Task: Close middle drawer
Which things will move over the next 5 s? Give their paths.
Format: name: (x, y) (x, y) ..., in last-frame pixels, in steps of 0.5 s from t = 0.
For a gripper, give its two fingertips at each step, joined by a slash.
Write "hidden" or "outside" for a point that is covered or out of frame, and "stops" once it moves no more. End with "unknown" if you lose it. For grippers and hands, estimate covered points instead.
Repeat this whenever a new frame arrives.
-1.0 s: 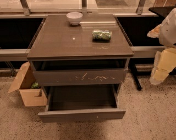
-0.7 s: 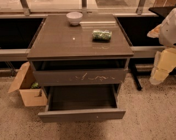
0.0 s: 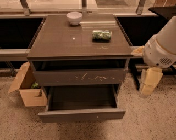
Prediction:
robot gripper: (132, 53)/(143, 97) (125, 61)/(138, 103) (119, 68)/(133, 110) (112, 76)/(127, 116) (106, 84)/(121, 122) (100, 92)/(115, 128) (97, 105)/(109, 132) (98, 121)/(102, 129) (98, 127)/(100, 129) (99, 126)/(101, 129) (103, 124)/(105, 126)

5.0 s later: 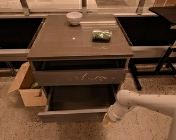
gray drawer: (82, 103) (82, 103) (82, 102) (82, 100) (82, 98) (81, 94) (81, 93) (81, 93) (81, 93) (81, 90) (81, 90)
robot gripper: (103, 124)/(105, 126) (106, 120)/(107, 122) (107, 116)/(110, 122) (107, 111)/(112, 125) (108, 107)/(114, 127) (108, 102)/(115, 124) (107, 104)/(112, 118) (110, 104)/(112, 111) (112, 97)/(116, 111) (113, 91)/(121, 114) (114, 91)/(122, 116)

